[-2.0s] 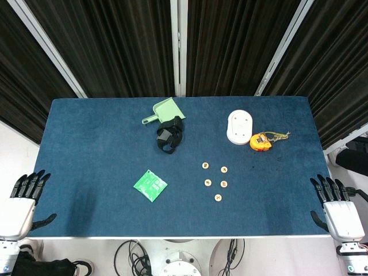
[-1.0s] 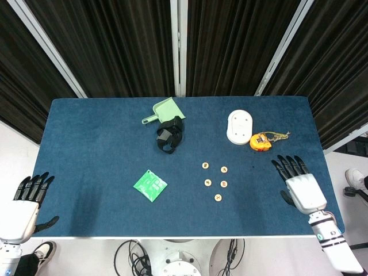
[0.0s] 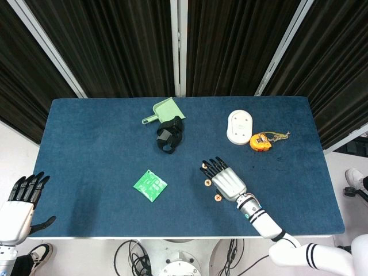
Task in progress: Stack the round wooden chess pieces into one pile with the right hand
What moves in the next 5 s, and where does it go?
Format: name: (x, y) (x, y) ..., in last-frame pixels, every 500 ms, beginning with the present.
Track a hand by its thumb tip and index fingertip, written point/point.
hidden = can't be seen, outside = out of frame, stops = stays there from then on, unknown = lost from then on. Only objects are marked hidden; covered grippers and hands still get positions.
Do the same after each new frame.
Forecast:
round wooden chess piece: (208, 183) (208, 183) (208, 183) (209, 181) (221, 181) (225, 183) (224, 184) (224, 184) (224, 184) hidden hidden
right robot hand: (216, 189)/(200, 168) (211, 186)/(202, 172) (210, 185)/(203, 175) (211, 184)/(205, 175) (223, 184)/(218, 175) (227, 185)/(221, 177) (227, 186)/(221, 177) (227, 186)/(218, 174) (223, 187)/(212, 175) (221, 200)/(210, 188) (220, 201)/(213, 192)

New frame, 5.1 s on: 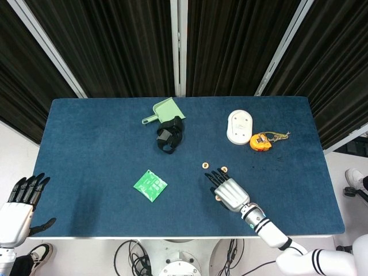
round wooden chess piece: (219, 198) (221, 190) (228, 183) (225, 183) stops
right robot hand: (220, 201)/(213, 193) (223, 193)/(217, 186) (229, 186)/(223, 178) (227, 187)/(221, 179) (227, 187)/(220, 178) (226, 186)/(218, 174) (221, 176)/(213, 162) (213, 170)/(205, 155) (210, 170)/(203, 156) (209, 170)/(202, 159) (209, 170)/(204, 162)

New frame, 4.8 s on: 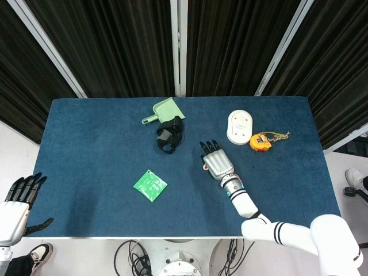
round wooden chess piece: (206, 167) (206, 167) (217, 168) (223, 176) (225, 181) stops
right robot hand: (209, 170)/(204, 162) (209, 170)/(204, 162) (220, 171)/(214, 163) (226, 180)/(220, 171) (228, 184)/(223, 176) (228, 185)/(223, 177) (228, 185)/(223, 177) (228, 186)/(222, 176) (231, 177)/(223, 163) (231, 174)/(222, 158) (230, 174)/(222, 161)

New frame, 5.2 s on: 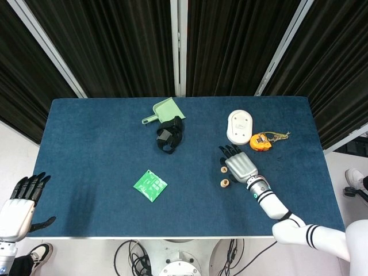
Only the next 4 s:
round wooden chess piece: (224, 170) (225, 170) (228, 170) (229, 169) (228, 173) (227, 181) stops
right robot hand: (229, 175)/(221, 162) (228, 174)/(221, 166) (229, 174)/(224, 166) (230, 173)/(225, 166) (229, 178)/(223, 170) (228, 185)/(222, 177) (228, 185)/(221, 178) (228, 185)/(221, 178) (227, 185)/(218, 174)

